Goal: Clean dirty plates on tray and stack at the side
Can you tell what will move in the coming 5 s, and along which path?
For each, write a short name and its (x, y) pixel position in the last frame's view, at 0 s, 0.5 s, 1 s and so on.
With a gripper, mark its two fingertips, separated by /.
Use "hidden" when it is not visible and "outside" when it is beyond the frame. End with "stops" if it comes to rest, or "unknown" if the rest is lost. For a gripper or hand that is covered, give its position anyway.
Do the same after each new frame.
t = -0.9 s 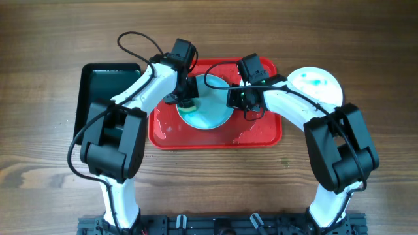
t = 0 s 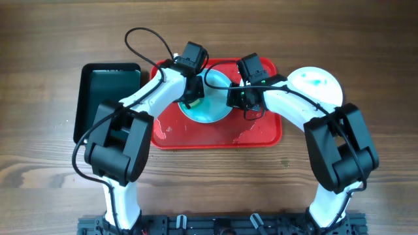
light blue plate: (206, 96) (206, 97) (205, 101) (225, 89) (251, 70) (290, 81) (315, 90) (313, 94) stops
green sponge: (193, 101) (212, 91) (182, 79) (168, 59) (169, 65) (164, 70) (132, 86) (116, 99) stops
robot's left gripper: (188, 94)/(188, 94) (213, 89)/(213, 89) (192, 103)/(192, 103) (167, 63)/(167, 63) (167, 62)/(167, 62) (163, 63)/(163, 63) (121, 80)/(121, 80) (110, 95)/(123, 93) (133, 51)/(166, 50) stops
robot's right gripper: (233, 101)/(233, 101) (233, 101)/(233, 101) (232, 101)/(232, 101) (260, 83)/(261, 83) (278, 73)/(278, 73) (320, 87)/(320, 87) (321, 104)/(338, 115) (317, 80)/(344, 92) (329, 105)/(365, 114) (313, 102)/(355, 94) (289, 124)/(325, 115)

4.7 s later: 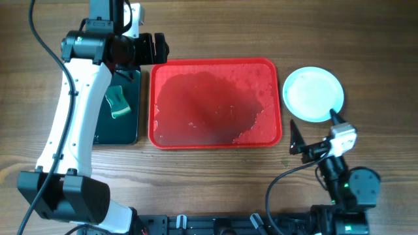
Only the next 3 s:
robot's left gripper: (134, 52)/(167, 50) (134, 52)/(167, 50) (134, 43)/(168, 44) (108, 115)/(145, 117) (115, 123)/(149, 125) stops

